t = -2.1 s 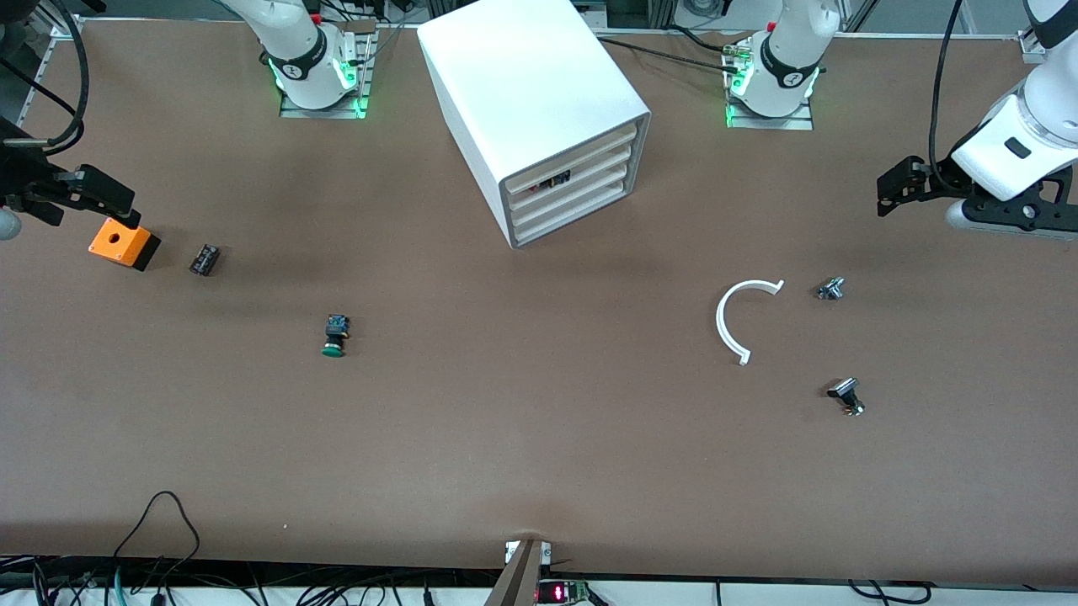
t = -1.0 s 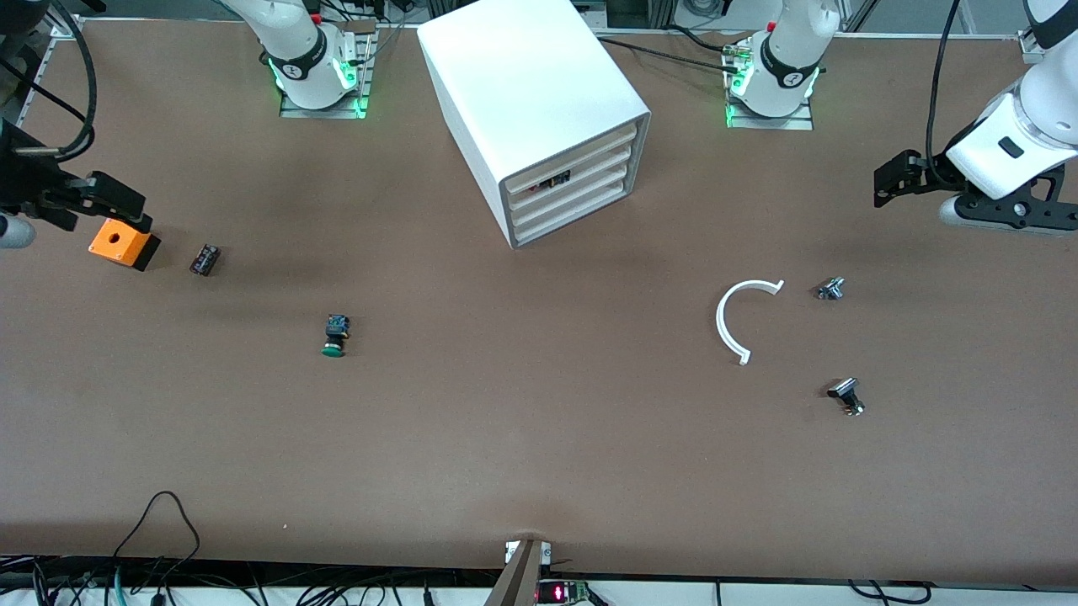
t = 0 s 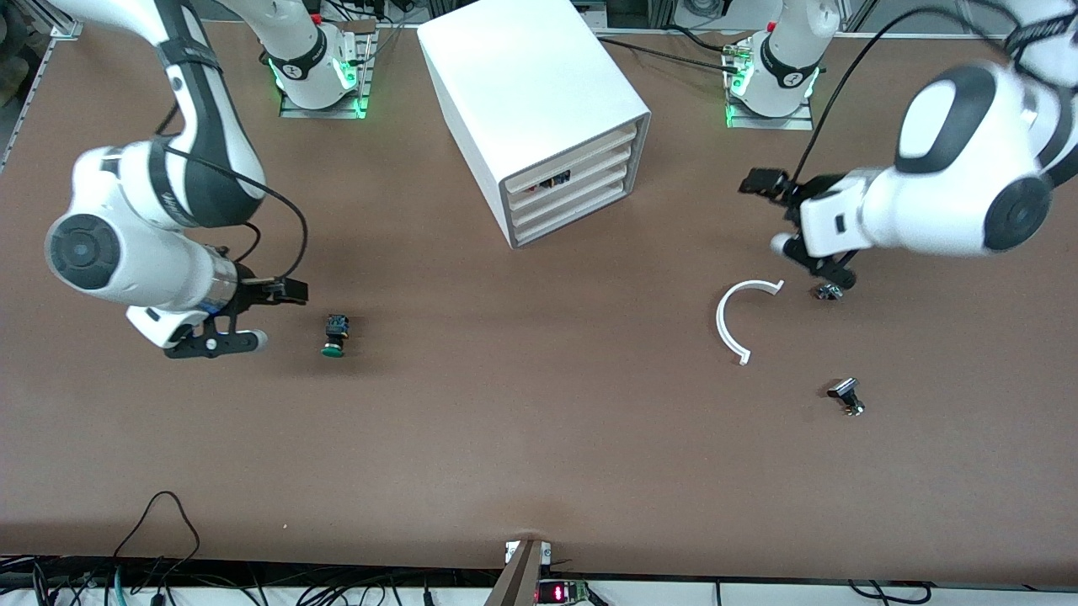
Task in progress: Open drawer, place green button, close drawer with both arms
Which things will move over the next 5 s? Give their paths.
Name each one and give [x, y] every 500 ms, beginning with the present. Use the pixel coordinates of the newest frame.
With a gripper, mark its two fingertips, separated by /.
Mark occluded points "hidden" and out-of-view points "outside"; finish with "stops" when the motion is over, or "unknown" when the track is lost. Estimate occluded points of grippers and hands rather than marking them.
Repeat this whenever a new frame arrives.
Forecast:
green push button: [337, 335] [337, 335] [337, 335] [337, 335] [337, 337] [337, 338] [344, 341] [374, 345] [450, 329] [505, 305] [548, 286]
white drawer: [549, 151] [549, 151] [549, 151] [549, 151] [549, 151] [549, 151] [549, 151] [570, 189] [585, 220] stops
robot's left gripper: [742, 187]/[784, 212] [668, 230]/[694, 253] [619, 212]/[637, 239] [597, 199]/[606, 218] [586, 194]/[592, 209] [579, 188]/[584, 200] [574, 189]/[575, 193] [599, 224]/[600, 228] [617, 263]/[618, 267] [627, 266]/[636, 284] [669, 261]/[692, 282]
robot's right gripper: [247, 303]/[299, 299] [279, 322]/[326, 317] [306, 330]/[349, 324] [319, 331]/[349, 326] [327, 331]/[346, 328] [332, 324]/[351, 324] [342, 323]/[361, 330] [370, 325]/[388, 336] [459, 309]/[475, 324] [553, 273]/[566, 290] [597, 255]/[607, 272]

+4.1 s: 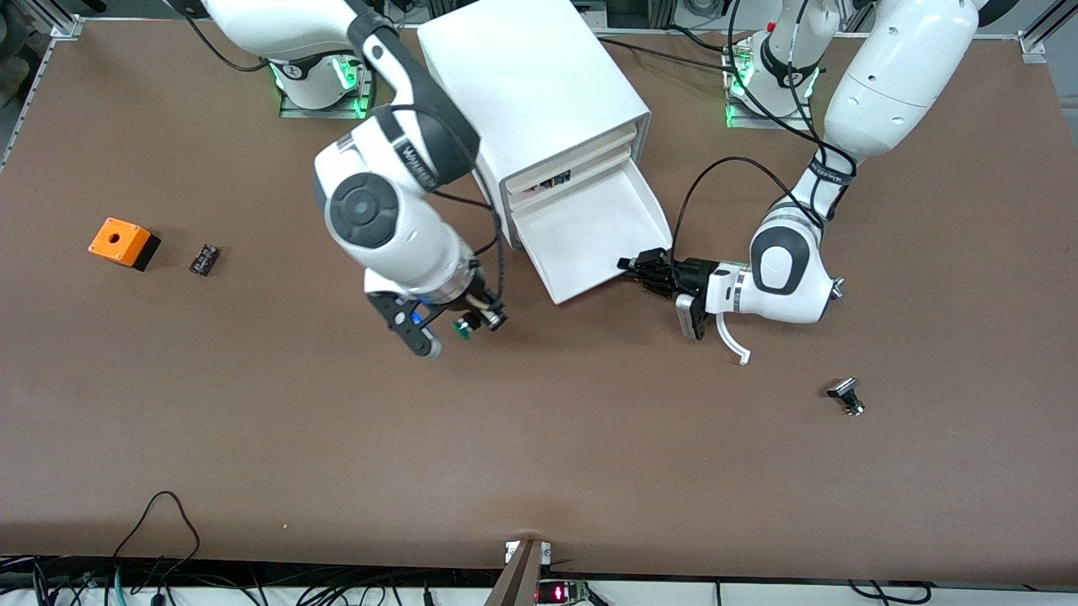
green push button: [472, 320] [515, 300] [559, 281] [602, 261] [604, 262] [605, 263] [605, 263] [605, 263] [598, 251] [585, 230] hidden
white drawer: [586, 222] [586, 222] [586, 222] [586, 222] [586, 222] [586, 222] [586, 222] [586, 222] [580, 211] [568, 190] [555, 166]
robot's left gripper: [618, 264]/[620, 271] [637, 264]/[649, 286] [680, 262]/[708, 280] [705, 274]/[749, 275] [744, 292]/[799, 291] [721, 317]/[772, 304] [647, 333]/[690, 314] [612, 316]/[651, 299] [599, 293]/[638, 278] [577, 261]/[616, 246] [558, 234]/[596, 220]
robot's right gripper: [481, 300]/[497, 316] [569, 266]/[581, 284] [602, 253]/[611, 270] [608, 252]/[617, 269] [596, 246]/[615, 285] [522, 288]/[552, 328] [367, 318]/[409, 349] [240, 308]/[292, 318] [181, 287]/[242, 284] [136, 254]/[201, 249] [120, 244]/[187, 241]

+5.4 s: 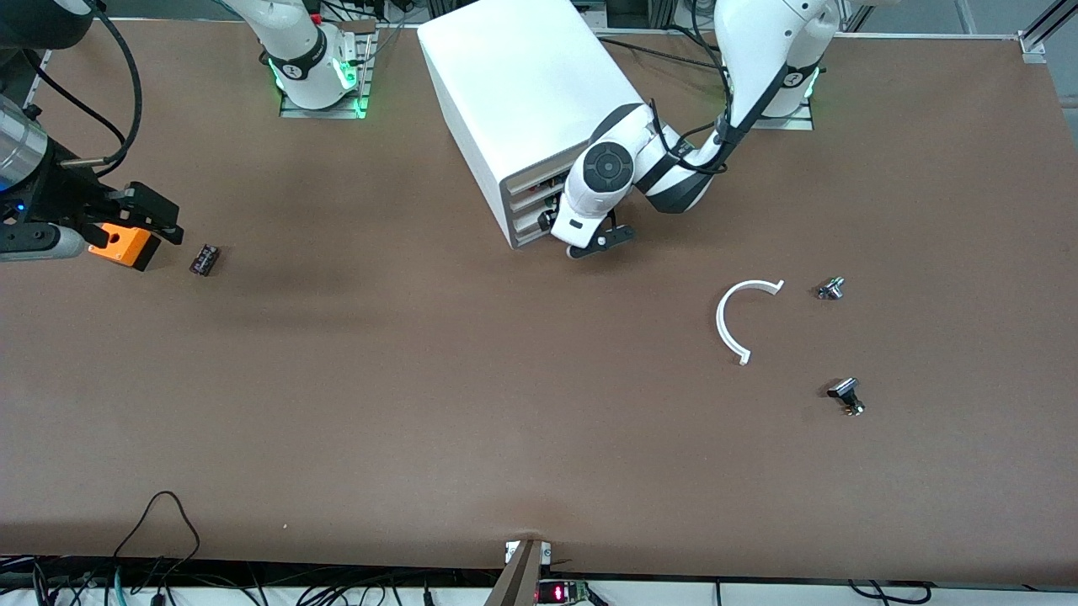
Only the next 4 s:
robot's left gripper: [551, 224]/[590, 209] [550, 219]/[589, 205] [550, 219]/[588, 205] [564, 234]/[605, 220] [647, 266]/[698, 258] [716, 267]/[775, 274] [821, 255]/[886, 269] [865, 218]/[933, 231] [886, 215]/[953, 222]

